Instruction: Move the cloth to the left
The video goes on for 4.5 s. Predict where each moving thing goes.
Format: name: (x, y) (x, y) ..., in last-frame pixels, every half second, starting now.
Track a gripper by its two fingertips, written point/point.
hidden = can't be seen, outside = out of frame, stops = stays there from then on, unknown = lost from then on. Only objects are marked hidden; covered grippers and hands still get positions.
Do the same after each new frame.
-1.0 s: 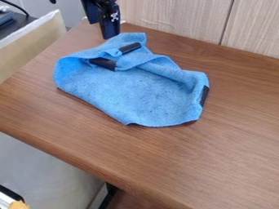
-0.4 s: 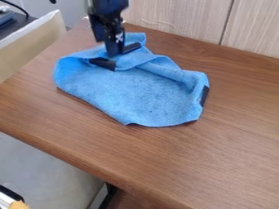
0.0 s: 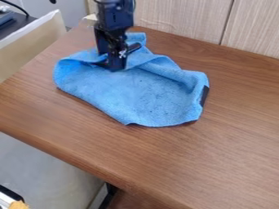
blue cloth with black tape: (132, 83) (133, 84) (133, 85) (132, 83) (128, 77) (126, 77) (123, 76) (122, 76) stops
black robot gripper: (103, 55)/(116, 70) (105, 59)/(113, 67) (107, 62)/(112, 65) (100, 40)/(105, 40) (78, 16)/(84, 16) (68, 29)/(74, 29) (58, 43)/(65, 42) (53, 45)/(65, 44) (49, 32)/(68, 38) (49, 23)/(68, 30)

